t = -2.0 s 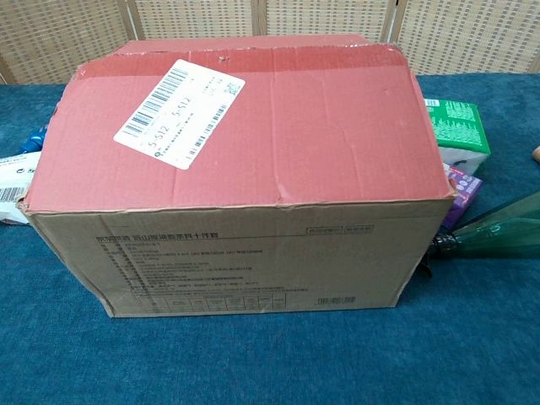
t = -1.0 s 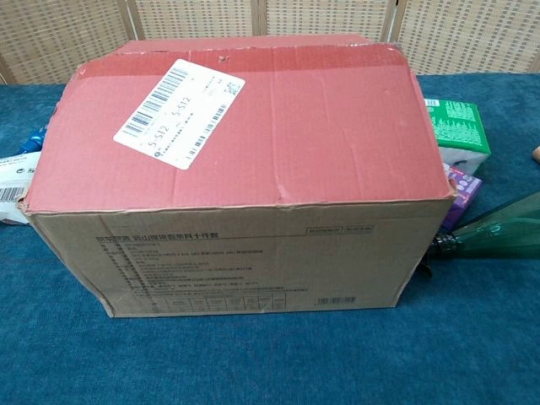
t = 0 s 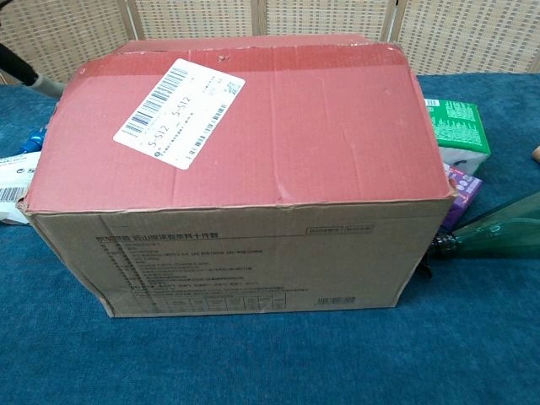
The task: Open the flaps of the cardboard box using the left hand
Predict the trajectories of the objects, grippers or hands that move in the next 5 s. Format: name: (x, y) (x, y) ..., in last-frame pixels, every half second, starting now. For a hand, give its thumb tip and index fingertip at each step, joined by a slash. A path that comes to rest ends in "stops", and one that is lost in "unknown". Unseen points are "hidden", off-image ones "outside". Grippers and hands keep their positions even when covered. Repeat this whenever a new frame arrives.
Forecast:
red and brown cardboard box: (240, 175) (240, 170) (240, 162) (240, 162) (240, 162) (240, 168) (240, 168) (240, 166) (240, 162) (243, 155) (246, 167)
left five-fingered robot hand: (81, 98)/(114, 0) (89, 63)/(142, 0) (87, 21)/(139, 0) outside outside (118, 2)/(148, 0) (100, 63)/(140, 5) (98, 73)/(180, 6) (87, 39)/(173, 5) outside outside

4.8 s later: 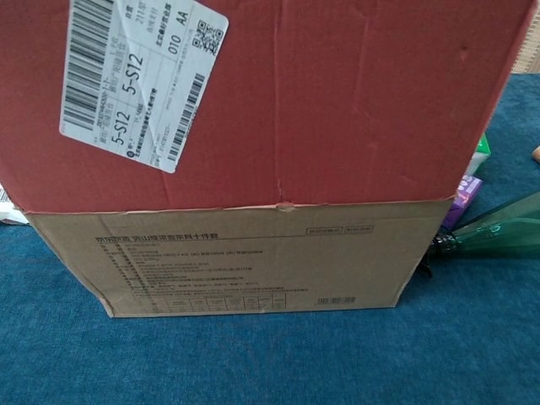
red and brown cardboard box: (245, 152) (248, 191) (243, 211) (240, 215) (240, 215) (240, 215) (240, 213) (246, 211) (254, 209) (256, 215) (256, 215)
left five-fingered robot hand: outside (4, 34)/(76, 0) (55, 53)/(130, 27) (155, 94)/(219, 15) (221, 121)/(288, 0) (249, 123)/(312, 1) (268, 78)/(325, 0) outside outside (395, 7)/(413, 0) (285, 88)/(310, 41)

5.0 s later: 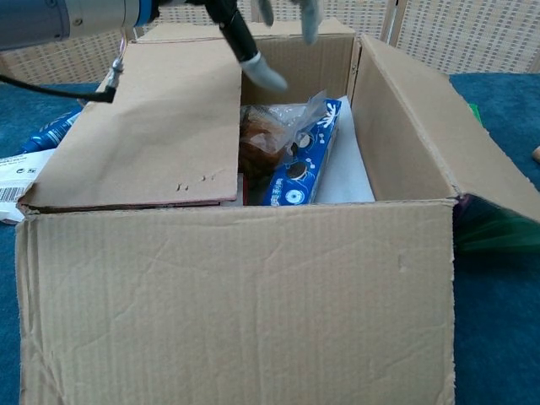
left five-fingered robot hand: (285, 88)/(310, 41) (285, 124)/(303, 86) (319, 120)/(301, 88) (343, 110)/(308, 81) (347, 111)/(312, 81) (327, 125)/(292, 92) (296, 119)/(260, 82) (291, 113)/(256, 78) (305, 125)/(274, 93) (306, 131)/(276, 98) (300, 119)/(266, 81)

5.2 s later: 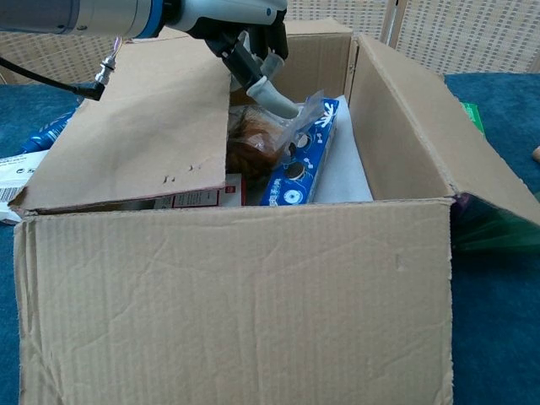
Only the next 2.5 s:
red and brown cardboard box: (254, 215) (251, 214) (248, 209) (245, 208) (245, 210) (245, 213)
left five-fingered robot hand: (296, 113)/(262, 76) (281, 86)/(246, 48) (211, 3)/(173, 0) outside outside outside

